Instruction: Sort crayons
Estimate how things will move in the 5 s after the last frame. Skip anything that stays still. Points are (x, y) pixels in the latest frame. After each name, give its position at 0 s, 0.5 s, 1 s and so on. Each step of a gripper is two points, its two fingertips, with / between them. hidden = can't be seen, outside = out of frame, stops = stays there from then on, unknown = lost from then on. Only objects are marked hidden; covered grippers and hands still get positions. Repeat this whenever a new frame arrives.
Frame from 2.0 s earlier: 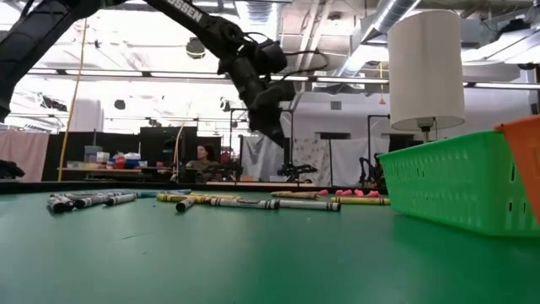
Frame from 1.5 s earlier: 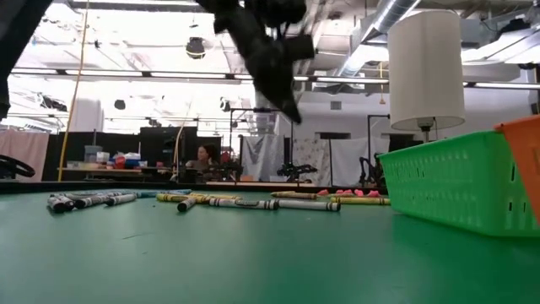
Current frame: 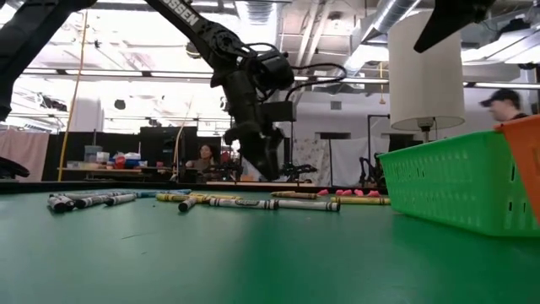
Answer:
robot's left gripper: (277, 180)/(272, 182) (246, 131)/(244, 126) (211, 40)/(211, 39) (194, 13)/(194, 13) (192, 17)/(192, 17) (193, 18)/(193, 18) (199, 14)/(199, 14) (198, 14)/(198, 14) (200, 13)/(200, 13) stops
robot's right gripper: (421, 46)/(421, 46) (371, 79)/(371, 79) (424, 137)/(424, 137) (445, 169)/(445, 169) (435, 185)/(435, 185) (382, 162)/(382, 162) (444, 171)/(444, 171) (436, 196)/(436, 196) (412, 195)/(412, 194) (390, 169)/(390, 169) (368, 171)/(368, 171)

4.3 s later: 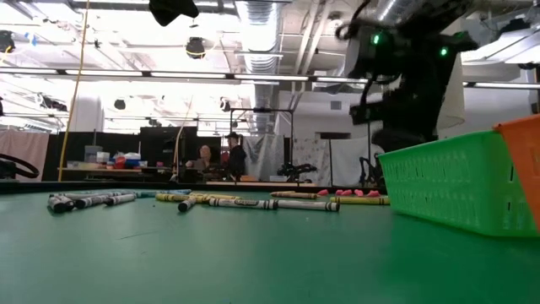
tan crayon: (294, 195) (294, 195) (294, 195) (289, 195) (255, 194) (248, 193) (245, 194) (241, 194) (235, 194) stops
yellow crayon: hidden hidden (348, 196) (332, 196) (284, 196) stops
robot's left gripper: (201, 13)/(201, 13) (202, 16)/(202, 16) (202, 17)/(202, 17) (202, 15)/(202, 15) (202, 15)/(202, 15) (202, 17)/(202, 17) (202, 20)/(202, 20) (202, 20)/(202, 20) (217, 101)/(217, 101) (244, 152)/(252, 150) (232, 176)/(247, 177)
robot's right gripper: (393, 182)/(393, 182) (372, 169)/(372, 169) (345, 173)/(345, 173) (327, 190)/(327, 190) (295, 153)/(295, 153) (286, 158)/(286, 158) (273, 177)/(273, 177) (268, 173)/(268, 173) (342, 56)/(342, 56) outside outside

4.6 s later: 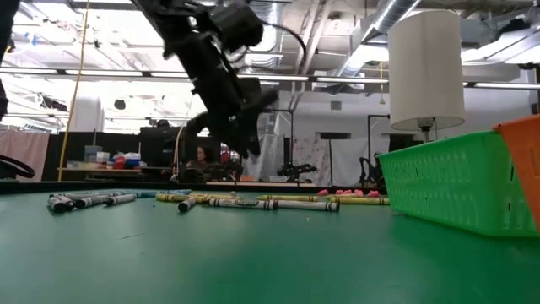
tan crayon: (235, 194) (235, 194) (236, 194) (247, 187) (264, 176) (375, 79) hidden hidden hidden hidden hidden
robot's left gripper: (249, 159)/(258, 157) (231, 178)/(247, 179) (229, 198)/(246, 200) (236, 201)/(237, 201) (272, 175)/(272, 175) (385, 75)/(386, 75) outside outside outside outside outside

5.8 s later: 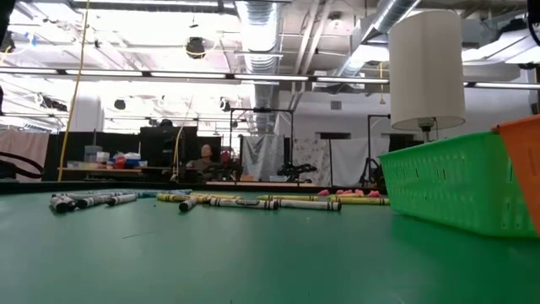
robot's left gripper: outside (221, 32)/(227, 26) (191, 75)/(199, 70) (194, 66)/(203, 60) (194, 84)/(203, 79) (192, 110)/(201, 109) (218, 119)/(227, 115) (247, 98)/(255, 89) (260, 79)/(267, 68) (251, 82)/(258, 74) (215, 107)/(225, 105)
robot's right gripper: outside outside outside outside outside (487, 5)/(487, 5) (486, 8)/(486, 8) outside outside outside outside

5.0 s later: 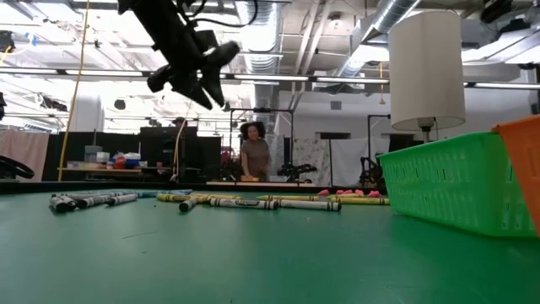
robot's left gripper: (215, 107)/(225, 105) (195, 162)/(205, 163) (186, 167)/(202, 171) (199, 171)/(214, 172) (184, 182)/(200, 184) (198, 149)/(214, 147) (202, 139)/(218, 136) (207, 134)/(220, 131) (160, 60)/(174, 49) (135, 81)/(153, 76) (127, 99)/(145, 89)

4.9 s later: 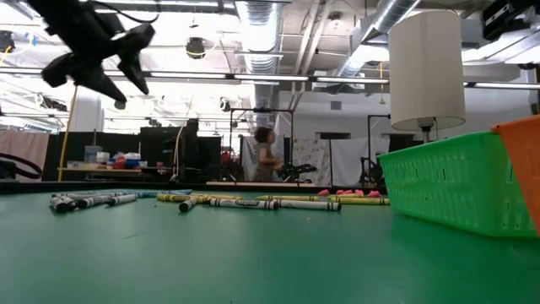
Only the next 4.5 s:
blue crayon: (179, 193) (179, 193) (179, 193) (179, 193) (179, 193) (180, 193) (188, 184) (244, 160) (362, 130) (479, 101)
robot's left gripper: (132, 99)/(151, 91) (138, 118)/(153, 106) (164, 156)/(180, 149) (169, 167)/(185, 164) (180, 180)/(195, 181) (176, 194)/(185, 194) (189, 190)/(190, 190) (253, 134)/(254, 134) (352, 50)/(352, 50) (510, 60)/(511, 59)

